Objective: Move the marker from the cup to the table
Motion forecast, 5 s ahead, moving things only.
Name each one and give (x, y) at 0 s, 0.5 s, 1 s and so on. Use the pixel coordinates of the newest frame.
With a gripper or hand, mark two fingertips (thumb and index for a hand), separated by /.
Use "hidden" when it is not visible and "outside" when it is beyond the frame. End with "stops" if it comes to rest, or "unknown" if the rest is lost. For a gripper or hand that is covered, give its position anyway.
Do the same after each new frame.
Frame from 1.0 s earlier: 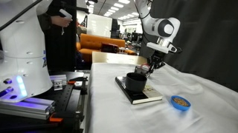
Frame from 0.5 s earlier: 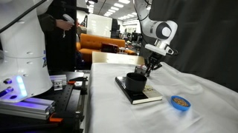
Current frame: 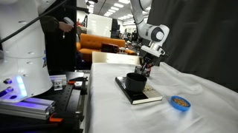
blue and grey marker: (141, 73) (138, 71) (138, 72) (136, 73) (134, 71) (132, 67) (129, 65) (124, 66) (121, 66) (123, 66) (120, 69)
human hand: (71, 25)/(73, 27) (69, 26)/(71, 28) (68, 27)/(70, 29) (64, 29)/(66, 31) (61, 27)/(64, 28) (61, 26)/(63, 28) (60, 28)/(62, 30) (58, 32)/(60, 35) (58, 31)/(61, 34) (62, 34)/(65, 36) (62, 36)/(64, 38)
gripper: (143, 72)/(141, 71) (140, 69)/(138, 68) (140, 71)/(138, 70) (139, 73)/(137, 72) (136, 70)/(135, 69) (135, 65)/(134, 64) (132, 62)/(131, 61) (127, 64)/(126, 63) (124, 64)/(123, 63) (126, 65)/(125, 63) (123, 68)/(122, 67)

